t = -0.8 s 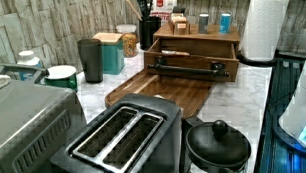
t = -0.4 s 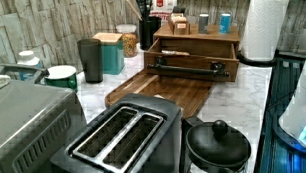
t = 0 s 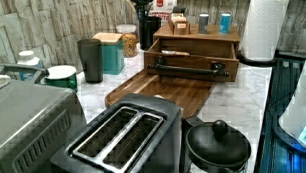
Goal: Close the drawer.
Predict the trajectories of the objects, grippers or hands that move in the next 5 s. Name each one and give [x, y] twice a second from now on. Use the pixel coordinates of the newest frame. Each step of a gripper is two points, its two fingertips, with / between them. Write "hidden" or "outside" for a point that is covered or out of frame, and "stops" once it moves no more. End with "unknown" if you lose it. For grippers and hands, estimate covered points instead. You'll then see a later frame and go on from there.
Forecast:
wooden drawer with metal bar handle: [192, 59] [192, 59] [192, 59] [192, 59] [192, 59] [193, 59] [194, 55] [195, 51] [196, 47] stops
black robot gripper: [142, 35]/[145, 34] [152, 51]/[154, 50] [162, 68]/[164, 66] [169, 77]/[170, 75] [177, 77]/[179, 75] [184, 76]/[185, 74] [186, 72]/[187, 70] [187, 66]/[188, 64] [188, 61]/[189, 59] stops

